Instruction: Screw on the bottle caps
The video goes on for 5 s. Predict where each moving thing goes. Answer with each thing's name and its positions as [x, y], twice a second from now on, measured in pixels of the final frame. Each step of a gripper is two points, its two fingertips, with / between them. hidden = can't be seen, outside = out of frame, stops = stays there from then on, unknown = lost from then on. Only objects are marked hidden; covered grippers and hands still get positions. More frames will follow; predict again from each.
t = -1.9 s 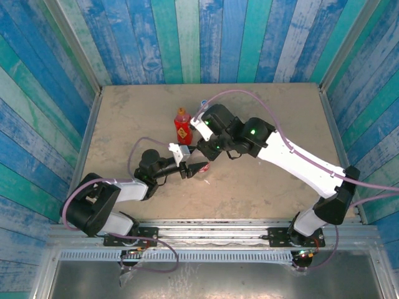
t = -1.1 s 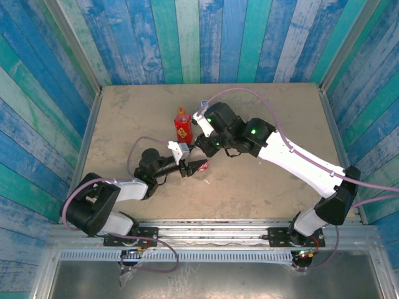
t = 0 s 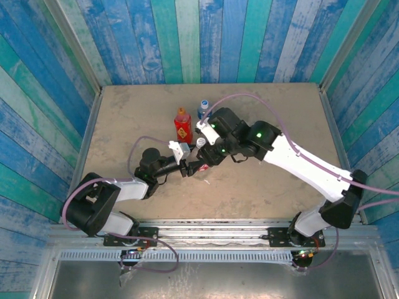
robot's right gripper: [198, 157]/[210, 146] [201, 144]/[207, 139] [199, 144]/[207, 139] [202, 138]/[207, 135] [203, 139]/[207, 137] [200, 138]/[203, 137] [203, 139]/[205, 138] [201, 138]/[203, 137] [202, 137]/[205, 136] [203, 138]/[206, 137] [205, 146]/[207, 145]

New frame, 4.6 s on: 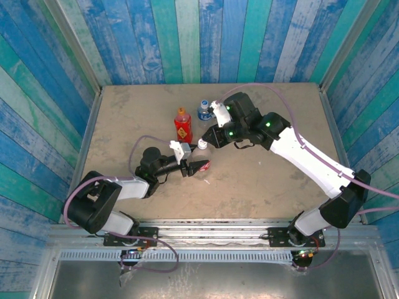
clear bottle with red label: [201, 160] [201, 160] [201, 160] [201, 160] [201, 160] [200, 162] [196, 164] [196, 164] [199, 151] [203, 150] [203, 153]
white bottle cap: [203, 144] [202, 144] [202, 144] [202, 144] [202, 145] [204, 148] hidden hidden [213, 145] [218, 144] hidden
robot's left gripper: [202, 148]/[208, 161] [202, 148]/[208, 161] [202, 147]/[208, 161] [202, 148]/[208, 161] [202, 148]/[208, 161] [202, 150]/[208, 165] [202, 153]/[208, 168] [202, 153]/[208, 169] [205, 142]/[212, 156] [210, 139]/[216, 154] [210, 142]/[216, 157]
robot's right gripper: [203, 139]/[206, 137] [204, 151]/[206, 150] [207, 142]/[212, 140] [202, 140]/[204, 140] [201, 157]/[205, 155] [214, 168]/[216, 152] [211, 165]/[207, 150] [208, 161]/[206, 153] [212, 148]/[216, 142] [215, 147]/[226, 139] [220, 151]/[220, 137]

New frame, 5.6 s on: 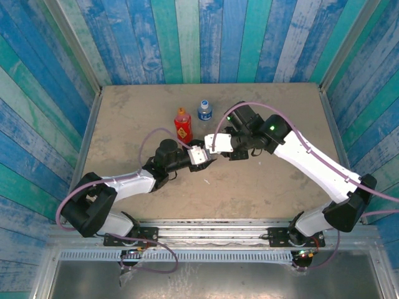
robot's right gripper: [222, 153]/[221, 145] [221, 151]/[222, 144] [218, 149]/[224, 147] [224, 160]/[226, 146] [222, 155]/[221, 146] [220, 152]/[223, 147] [218, 157]/[226, 150] [224, 157]/[224, 144] [223, 155]/[223, 148] [221, 153]/[227, 152] [223, 155]/[232, 144]

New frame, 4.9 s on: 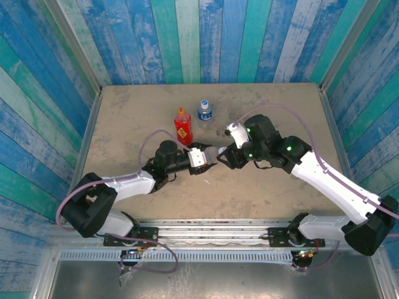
clear bottle with red label: [205, 156] [205, 156] [205, 157] [206, 157] [205, 157] [204, 157] [204, 152] [206, 154] [206, 153] [208, 145] [210, 144]
white bottle cap: [223, 151] [222, 151] [222, 151] [222, 152] [223, 153] [222, 151] [217, 144] [213, 142] [212, 138] [213, 129] [216, 129]
robot's left gripper: [212, 147]/[217, 163] [212, 147]/[217, 163] [212, 147]/[217, 163] [212, 146]/[218, 166] [213, 147]/[217, 164] [211, 146]/[216, 161] [208, 143]/[214, 157] [214, 147]/[216, 162] [215, 148]/[216, 163] [212, 132]/[220, 144] [217, 138]/[223, 152]
robot's right gripper: [218, 157]/[229, 149] [229, 158]/[232, 141] [225, 157]/[224, 148] [225, 155]/[224, 148] [225, 156]/[224, 149] [222, 152]/[226, 148] [223, 145]/[240, 131] [214, 147]/[220, 130] [209, 147]/[210, 140] [211, 132]/[217, 128] [219, 133]/[232, 120]

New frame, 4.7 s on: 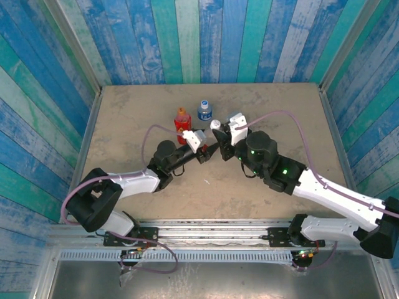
clear bottle with red label: [209, 141] [210, 147] [212, 153] [213, 159] [215, 139] [216, 136] [214, 159] [214, 161] [215, 162] [218, 149] [219, 143]
white bottle cap: [215, 125] [217, 132] [218, 139] [219, 146] hidden [225, 122] [223, 149] [222, 153] [222, 152] [225, 136] [226, 130]
robot's left gripper: [213, 130]/[222, 142] [221, 146]/[223, 161] [222, 151]/[223, 166] [222, 151]/[223, 167] [222, 130]/[230, 142] [220, 127]/[228, 138] [225, 152]/[225, 167] [225, 157]/[223, 171] [225, 155]/[224, 170] [224, 139]/[228, 153] [221, 131]/[229, 143]
robot's right gripper: [213, 130]/[220, 126] [219, 139]/[229, 121] [214, 147]/[217, 139] [214, 148]/[216, 141] [219, 123]/[226, 119] [223, 123]/[237, 116] [223, 152]/[230, 134] [219, 155]/[221, 143] [218, 157]/[219, 148] [219, 138]/[222, 132] [220, 130]/[227, 126]

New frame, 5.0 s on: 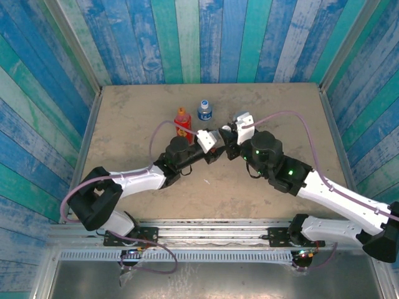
clear bottle with red label: [219, 143] [217, 152] [216, 155] [224, 145] [233, 133] [237, 129] [244, 127] [241, 128] [239, 129] stops
white bottle cap: [226, 130] [222, 139] [221, 141] [229, 129] [237, 116] [240, 110] stops
robot's left gripper: [221, 131]/[229, 143] [223, 143]/[226, 156] [225, 147]/[226, 162] [212, 137]/[221, 157] [190, 143]/[205, 158] [190, 144]/[205, 159] [188, 144]/[203, 158] [188, 143]/[203, 158] [188, 143]/[203, 158] [187, 143]/[203, 157] [172, 135]/[191, 147]
robot's right gripper: [220, 130]/[227, 126] [220, 143]/[229, 128] [216, 146]/[219, 139] [226, 133]/[231, 128] [232, 117]/[238, 115] [231, 111]/[243, 108] [232, 110]/[244, 106] [238, 108]/[245, 106] [235, 111]/[246, 108] [230, 117]/[247, 111] [244, 122]/[268, 113]

